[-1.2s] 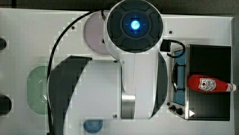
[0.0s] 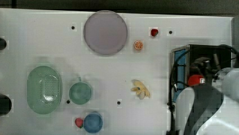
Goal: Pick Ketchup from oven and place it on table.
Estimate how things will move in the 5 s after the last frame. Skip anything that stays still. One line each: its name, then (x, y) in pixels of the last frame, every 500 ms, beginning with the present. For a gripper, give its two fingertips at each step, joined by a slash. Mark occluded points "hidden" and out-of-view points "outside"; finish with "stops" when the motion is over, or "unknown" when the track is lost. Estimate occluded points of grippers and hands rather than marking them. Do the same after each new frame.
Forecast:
red ketchup bottle: (210, 84) (210, 84) hidden hidden hidden (106, 40) (122, 52) (137, 66) (134, 72) hidden hidden
gripper: (209, 90)/(202, 68) (223, 91)/(223, 69) (202, 95)/(201, 77) (209, 90)/(209, 76) (191, 66)/(187, 50) (111, 57)/(100, 46) (121, 75)/(113, 66) (138, 80)/(131, 69) (135, 82)/(125, 68) (134, 63)/(122, 43) (144, 78)/(126, 53)

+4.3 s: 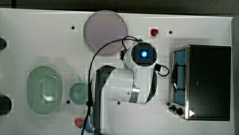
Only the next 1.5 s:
gripper: (135, 74)/(125, 58) (140, 70)/(123, 47) (141, 75)/(125, 50) (146, 77)/(131, 54)

